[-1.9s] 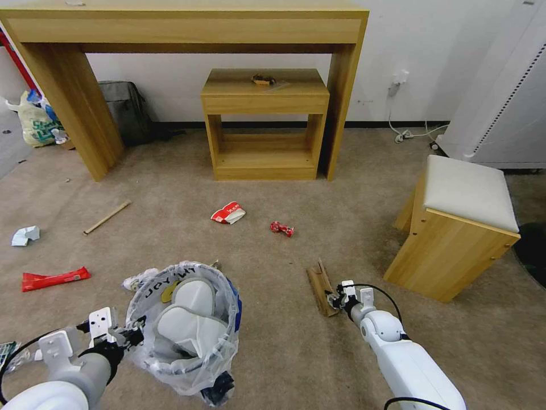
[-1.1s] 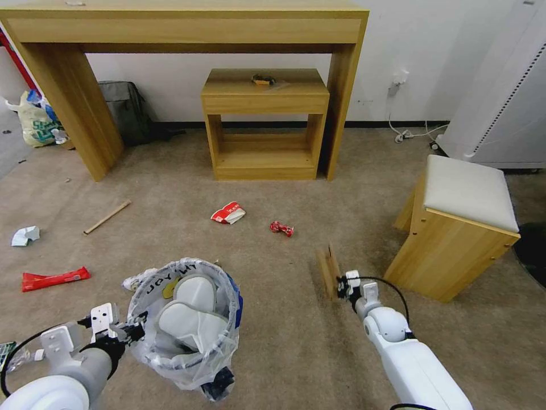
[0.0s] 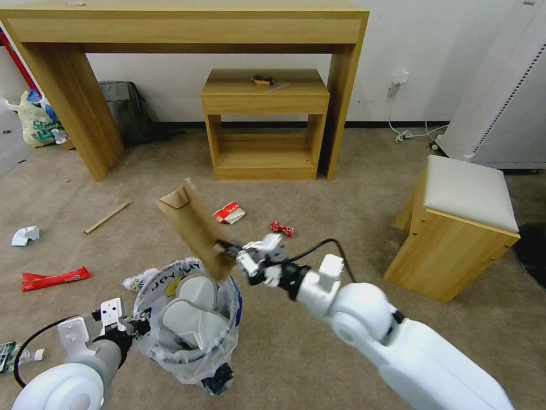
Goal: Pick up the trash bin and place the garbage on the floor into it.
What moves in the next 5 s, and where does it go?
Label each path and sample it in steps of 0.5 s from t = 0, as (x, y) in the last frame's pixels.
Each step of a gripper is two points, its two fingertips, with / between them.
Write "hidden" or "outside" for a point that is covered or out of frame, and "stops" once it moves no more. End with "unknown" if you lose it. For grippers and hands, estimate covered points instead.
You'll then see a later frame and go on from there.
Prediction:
brown cardboard piece: (196, 230) (188, 271) (185, 310) (192, 329) (189, 331) stops
yellow snack wrapper: hidden hidden hidden hidden (212, 269) (226, 270) (250, 270) (266, 270) (269, 281) (268, 289) (269, 290)
crumpled white plastic bag: (142, 280) (142, 280) (142, 280) (142, 280) (144, 281) hidden hidden (211, 278) hidden hidden hidden
clear water bottle with green label: (9, 357) (9, 357) (9, 357) (9, 357) (11, 358) (31, 358) hidden hidden (75, 386) stops
robot's right gripper: (218, 243)/(218, 243) (195, 277)/(194, 279) (209, 262)/(192, 282) (279, 225)/(248, 245) (318, 227)/(284, 242) (315, 232)/(281, 247) (311, 235)/(278, 251) (312, 238)/(280, 252) (310, 242)/(278, 255) (315, 251)/(285, 263) (300, 275)/(276, 285)

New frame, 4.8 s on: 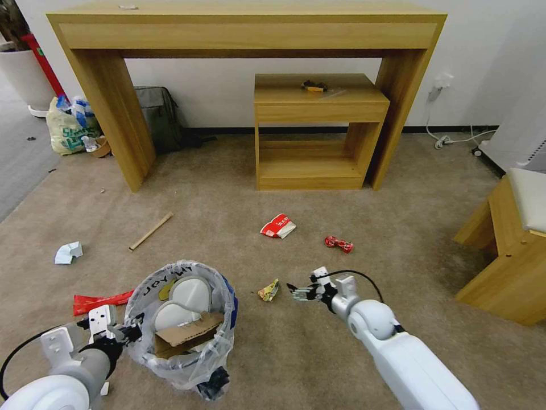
trash bin with plastic liner: (182, 327) (178, 323) (176, 319) (176, 316) (176, 317) (177, 316) (178, 315) (180, 313) (178, 312) (175, 312) (172, 313)
brown cardboard piece: (188, 334) (185, 330) (183, 327) (183, 325) (183, 325) (183, 323) (185, 322) (185, 321) (183, 322) (180, 324) (178, 326)
yellow snack wrapper: (269, 290) (269, 290) (268, 290) (267, 288) (273, 274) (259, 257) (205, 251) (182, 264) (186, 279) (195, 287) (202, 293)
robot's left gripper: (142, 317)/(142, 317) (141, 315)/(141, 315) (136, 309)/(137, 309) (137, 310)/(137, 309) (138, 310)/(138, 310) (137, 309)/(137, 308) (141, 308)/(141, 308) (142, 305)/(142, 305) (143, 303)/(143, 302) (139, 304)/(139, 304) (135, 308)/(135, 308)
robot's right gripper: (311, 273)/(286, 284) (294, 275)/(271, 283) (283, 281)/(261, 291) (274, 286)/(259, 294) (272, 284)/(269, 285) (278, 263)/(278, 263) (212, 230)/(211, 230) (182, 280)/(176, 287) (190, 275)/(167, 299) (216, 246)/(183, 270) (306, 221)/(274, 231)

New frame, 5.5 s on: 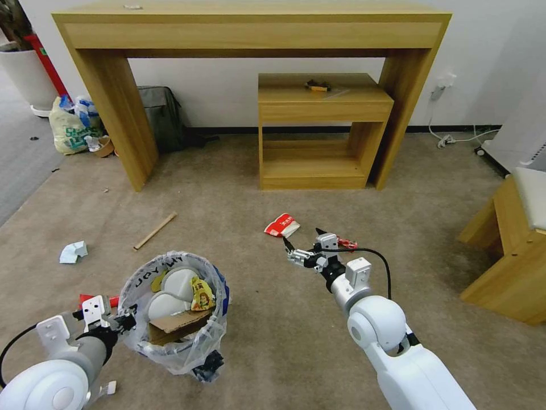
crumpled white plastic bag: hidden (237, 301) (259, 301) (265, 301) (265, 301) (265, 301) (264, 301) (264, 302) (260, 283) (232, 236) (164, 246)
clear water bottle with green label: (82, 390) (115, 389) (144, 389) (151, 390) stops
robot's right gripper: (318, 230)/(285, 239) (313, 238)/(281, 249) (307, 245)/(275, 257) (309, 260)/(286, 280) (285, 272)/(274, 298) (274, 289)/(267, 315) (274, 291)/(268, 308) (271, 298)/(270, 301) (268, 288)/(268, 288) (252, 226)/(252, 227) (179, 253)/(179, 253)

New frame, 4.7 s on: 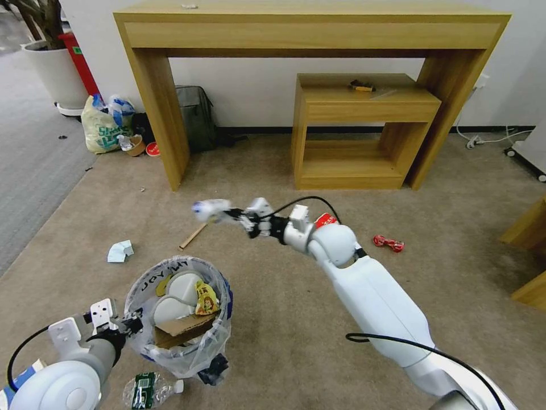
trash bin with plastic liner: (178, 319) (177, 316) (178, 315) (176, 313) (171, 311) (163, 304) (160, 302) (162, 305) stops
brown cardboard piece: (184, 330) (184, 327) (184, 325) (182, 325) (177, 323) (169, 317) (166, 315) (168, 318) stops
yellow snack wrapper: (206, 298) (205, 297) (205, 295) (203, 293) (198, 290) (190, 283) (187, 280) (189, 284) stops
crumpled white plastic bag: (215, 211) (165, 264) (175, 298) (186, 306) (182, 303) (174, 297) stops
clear water bottle with green label: (151, 390) (151, 390) (151, 390) (151, 390) (151, 390) (151, 390) (155, 390) (175, 390) (192, 388) (205, 385) (228, 382)
robot's left gripper: (140, 312)/(141, 312) (140, 309)/(140, 309) (140, 309)/(140, 309) (140, 306)/(140, 306) (136, 309)/(136, 309) (123, 300)/(123, 300) (121, 300)/(121, 300) (123, 303)/(123, 303) stops
robot's right gripper: (221, 211)/(221, 212) (179, 275)/(179, 275) (185, 276)/(181, 289) (203, 242)/(189, 276) (275, 227)/(247, 248) (319, 238)/(288, 256) (321, 243)/(289, 260) (325, 245)/(293, 262) (325, 248)/(293, 266) (321, 251)/(290, 269) (316, 252)/(285, 271)

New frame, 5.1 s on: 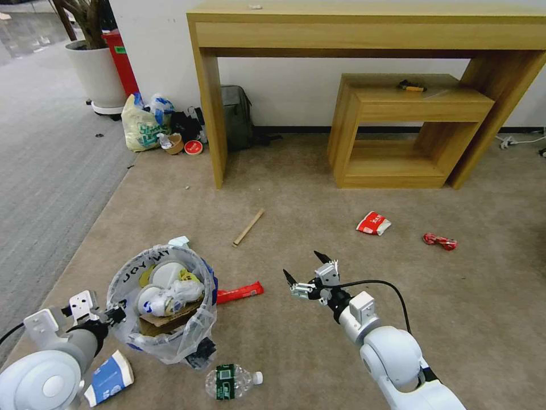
clear water bottle with green label: (232, 382) (259, 382) (289, 382) (303, 383) (304, 383) (304, 383) (304, 381) (304, 380) (306, 376) (306, 368) (306, 359)
robot's right gripper: (316, 253)/(285, 271) (315, 255)/(285, 274) (310, 256)/(279, 276) (316, 254)/(291, 277) (303, 309)/(299, 346) (307, 338)/(309, 374) (302, 343)/(302, 376) (293, 345)/(291, 375) (294, 355)/(293, 374) (295, 364)/(294, 366) (300, 351)/(300, 351)

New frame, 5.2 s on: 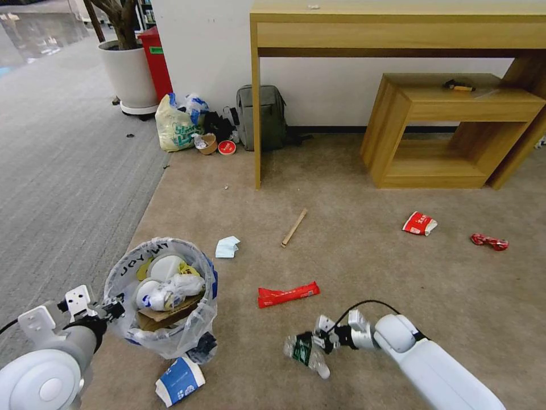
clear water bottle with green label: (306, 355) (288, 325) (286, 334) (286, 331) (286, 331) (288, 326) (288, 325) (289, 328) (293, 331) (289, 295) (274, 226)
robot's left gripper: (122, 297)/(122, 297) (126, 298)/(126, 298) (126, 297)/(127, 297) (128, 296)/(128, 296) (127, 297)/(127, 297) (127, 296)/(128, 296) (127, 296)/(127, 296) (127, 295)/(127, 295) (128, 296)/(129, 296) (129, 296)/(129, 296) (135, 298)/(135, 298)
robot's right gripper: (299, 336)/(299, 336) (290, 248)/(289, 249) (283, 265)/(282, 267) (288, 316)/(284, 335) (286, 319)/(279, 349) (281, 316)/(273, 344) (277, 320)/(269, 344) (277, 325)/(273, 333) (280, 325)/(280, 325) (275, 281)/(275, 282) (227, 193)/(226, 193)

